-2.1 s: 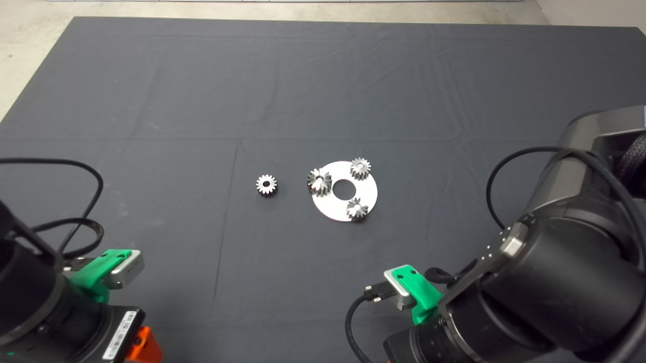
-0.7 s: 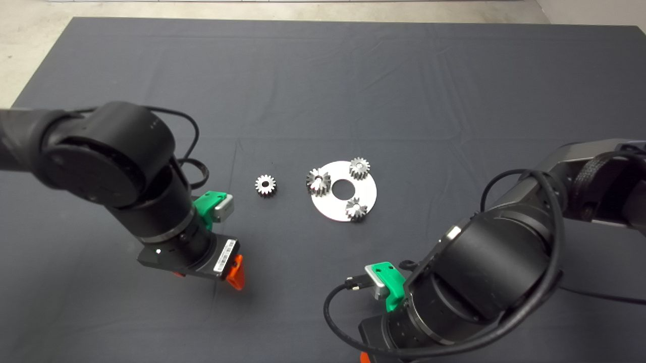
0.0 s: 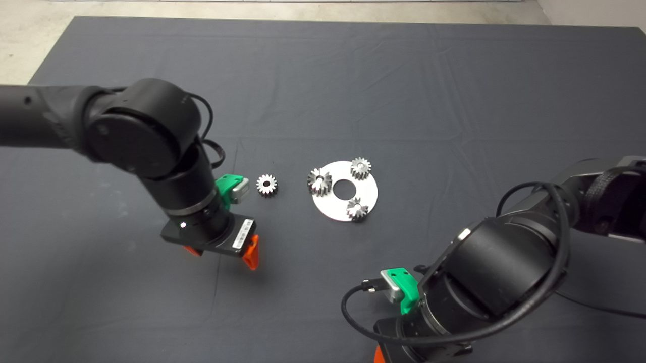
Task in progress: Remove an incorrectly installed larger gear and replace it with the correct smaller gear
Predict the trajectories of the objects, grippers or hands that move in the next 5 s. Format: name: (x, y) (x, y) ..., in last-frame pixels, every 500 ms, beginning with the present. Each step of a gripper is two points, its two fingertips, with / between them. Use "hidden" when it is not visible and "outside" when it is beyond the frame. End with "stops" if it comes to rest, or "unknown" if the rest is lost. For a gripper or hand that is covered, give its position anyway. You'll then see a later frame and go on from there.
robot's left gripper: (207, 256)/(254, 264) (221, 233)/(265, 240) (248, 215)/(291, 224) (294, 193)/(337, 203) (307, 183)/(349, 193) (308, 169)/(349, 178) (310, 177)/(350, 185) (317, 174)/(356, 183) (309, 163)/(346, 172) (303, 160)/(339, 169) (301, 166)/(338, 175)
robot's right gripper: outside/(416, 358) outside/(433, 360) outside outside outside outside stops

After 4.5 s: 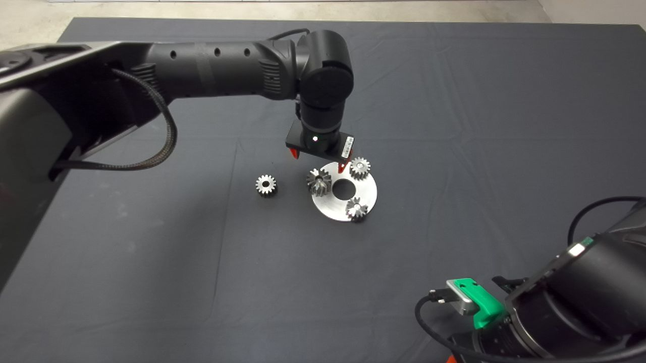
robot's left gripper: (303, 160)/(339, 169) (301, 165)/(338, 174) (300, 168)/(337, 176) (300, 170)/(337, 178) (298, 170)/(335, 177) (300, 171)/(337, 178) (301, 175)/(337, 182) (305, 184)/(340, 190) (305, 174)/(340, 181) stops
robot's right gripper: outside outside outside/(483, 362) (449, 351)/(482, 345) stops

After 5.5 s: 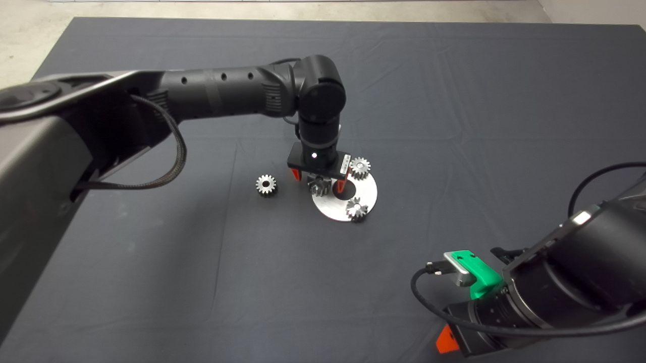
robot's left gripper: (305, 180)/(339, 186) (307, 186)/(337, 192) (307, 183)/(336, 189) (308, 180)/(333, 186) (310, 181)/(332, 185) (311, 181)/(332, 185) (312, 181)/(331, 185) (312, 181)/(331, 185) (312, 182)/(331, 187) (311, 182)/(330, 187) (305, 158)/(324, 162)

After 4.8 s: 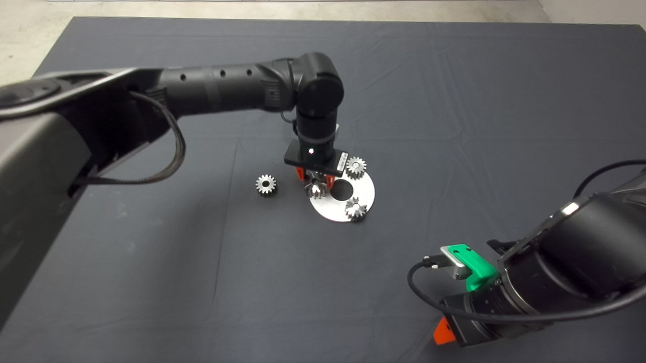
robot's left gripper: (309, 182)/(328, 186) (303, 152)/(322, 156) (304, 153)/(323, 157) (302, 167)/(325, 171) (300, 165)/(327, 171) (298, 165)/(329, 171) (299, 177)/(329, 184) stops
robot's right gripper: (444, 341)/(476, 334) (444, 338)/(476, 332) (443, 337)/(475, 331) (442, 334)/(473, 328) (441, 333)/(473, 327) (441, 331)/(472, 326) stops

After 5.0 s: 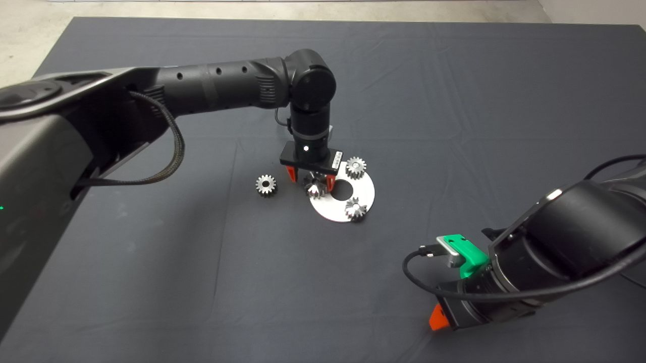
robot's left gripper: (300, 182)/(328, 187) (303, 182)/(327, 186) (303, 181)/(326, 185) (295, 175)/(318, 176) (294, 174)/(317, 176) (290, 173)/(318, 176) (295, 177)/(324, 181) (299, 182)/(329, 187) stops

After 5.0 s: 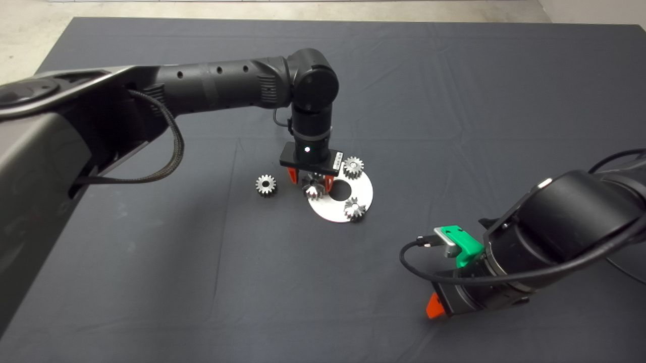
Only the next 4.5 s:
large metal gear: (314, 186) (314, 186) (314, 185) (314, 185) (314, 185) (311, 172) (282, 165) (239, 162) (223, 174) (219, 192)
robot's left gripper: (302, 184)/(327, 188) (305, 185)/(326, 188) (306, 185)/(325, 188) (307, 185)/(325, 188) (307, 185)/(325, 188) (304, 169)/(322, 172) (299, 160)/(318, 162) (229, 160)/(248, 160) (214, 169)/(233, 169) (211, 190)/(231, 190)

